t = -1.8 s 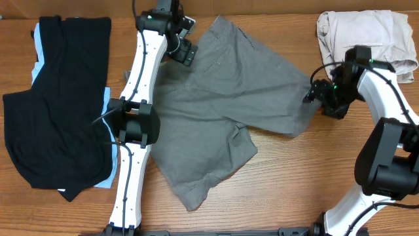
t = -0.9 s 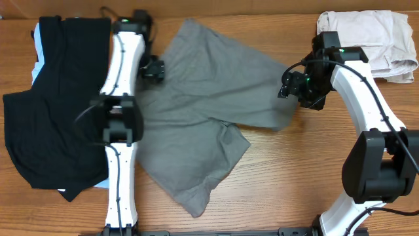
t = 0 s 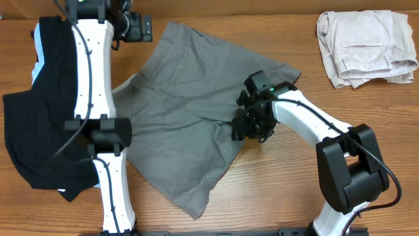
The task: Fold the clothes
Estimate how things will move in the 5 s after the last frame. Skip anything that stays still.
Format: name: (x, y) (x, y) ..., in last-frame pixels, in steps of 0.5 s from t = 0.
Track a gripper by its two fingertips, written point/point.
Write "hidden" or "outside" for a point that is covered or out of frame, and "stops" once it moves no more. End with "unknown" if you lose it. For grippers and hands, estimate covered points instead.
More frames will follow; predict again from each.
grey shorts: (197, 115) (197, 115) (216, 120) (234, 125) (234, 125) (234, 125) (217, 116) (212, 113) stops
robot's left gripper: (116, 36)/(149, 33) (115, 29)/(148, 29) (116, 30)/(150, 30) (139, 25)/(171, 30) (188, 43)/(209, 56) (191, 62)/(213, 74) (160, 67)/(185, 68) (148, 67)/(174, 63) (105, 16)/(147, 16) (90, 116)/(130, 102) (117, 152)/(139, 131)
robot's right gripper: (234, 138)/(249, 137) (237, 146)/(242, 145) (263, 141)/(264, 141) (283, 128)/(309, 133) (280, 116)/(302, 121) (278, 110)/(300, 116) (275, 100)/(298, 107) (276, 87)/(305, 96) (310, 106)/(346, 119) (305, 138)/(338, 157) (270, 158)/(294, 172)

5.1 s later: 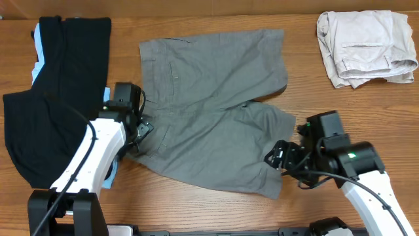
grey shorts: (211, 111) (211, 111) (211, 111) (211, 111) (211, 111) (213, 99) (213, 99) (213, 103) (213, 103) (213, 98) (212, 95)
robot's left gripper: (121, 152)/(140, 132) (126, 162)/(143, 144) (135, 154)/(136, 152) (136, 153)/(136, 153) (136, 153)/(136, 152) (129, 133)/(129, 133) (115, 113)/(115, 113) (104, 120)/(105, 120) (116, 91)/(116, 91) (133, 62)/(133, 62) (118, 75)/(143, 63)
robot's right gripper: (265, 161)/(288, 172) (252, 170)/(278, 181) (255, 175)/(278, 188) (257, 193)/(275, 207) (266, 194)/(267, 195) (286, 176)/(286, 176) (314, 139)/(314, 139) (310, 138)/(310, 138) (292, 97)/(292, 97) (283, 70)/(283, 70) (267, 74)/(293, 81)

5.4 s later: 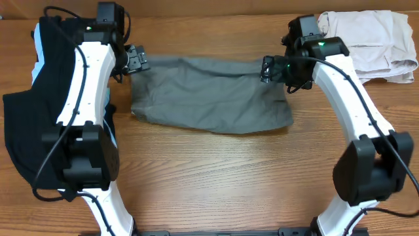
grey shorts: (212, 94) (212, 93) (213, 94) (214, 94) (213, 93) (214, 92) (232, 95) (240, 95) stops
robot's left gripper: (111, 77)/(142, 67) (115, 95)/(144, 88) (131, 99)/(153, 95) (145, 99)/(145, 99) (138, 85)/(138, 85) (156, 76)/(156, 76) (215, 73)/(215, 73) (240, 76)/(241, 76) (230, 63)/(259, 71) (181, 24)/(215, 26) (154, 22)/(188, 20)
robot's right gripper: (262, 77)/(290, 82) (259, 81)/(287, 84) (260, 81)/(286, 84) (269, 78)/(270, 78) (259, 98)/(259, 98) (257, 106)/(257, 106) (257, 106)/(257, 106) (257, 106)/(257, 106) (263, 103)/(265, 104) (251, 75)/(267, 78) (242, 88)/(248, 88)

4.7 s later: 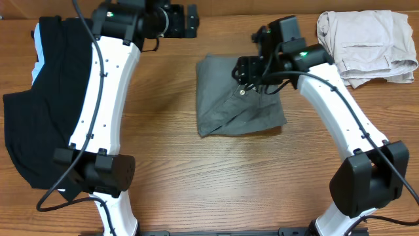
grey shorts: (240, 96) (242, 99) (244, 101) (244, 101) (244, 101) (251, 95) (285, 66) (320, 40) (353, 23) (370, 24) (370, 39)
robot's left gripper: (162, 22)/(196, 21) (154, 24)/(188, 22) (154, 27)/(188, 25) (152, 27)/(186, 25) (149, 28)/(183, 26) (148, 28)/(183, 26) (148, 28)/(183, 26) (148, 28)/(183, 26) (148, 28)/(183, 26) (146, 25)/(181, 24) (145, 22)/(180, 20)
robot's right gripper: (232, 76)/(254, 76) (257, 102)/(260, 103) (264, 125)/(270, 126) (266, 94)/(293, 100) (261, 101)/(288, 107) (264, 104)/(265, 104) (265, 83)/(266, 84) (337, 14)/(338, 15) outside outside (375, 38)/(384, 51)

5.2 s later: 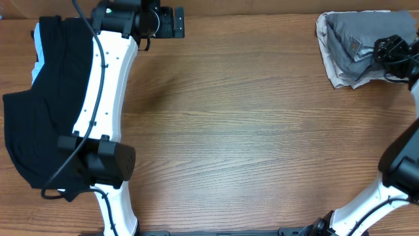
robot's right gripper: (380, 41)/(391, 53) outside (358, 57)/(374, 64) (355, 52)/(380, 65) (413, 16)/outside (377, 44)/outside (315, 100)/(354, 97) (299, 128)/(332, 124) (296, 135)/(328, 131) stops

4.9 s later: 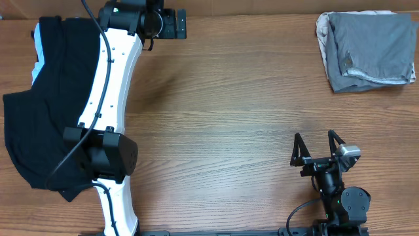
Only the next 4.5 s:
robot's left gripper: (151, 27)/(184, 26) (129, 14)/(166, 12) (96, 87)/(133, 83) (107, 128)/(142, 127) (112, 139)/(146, 139) stops

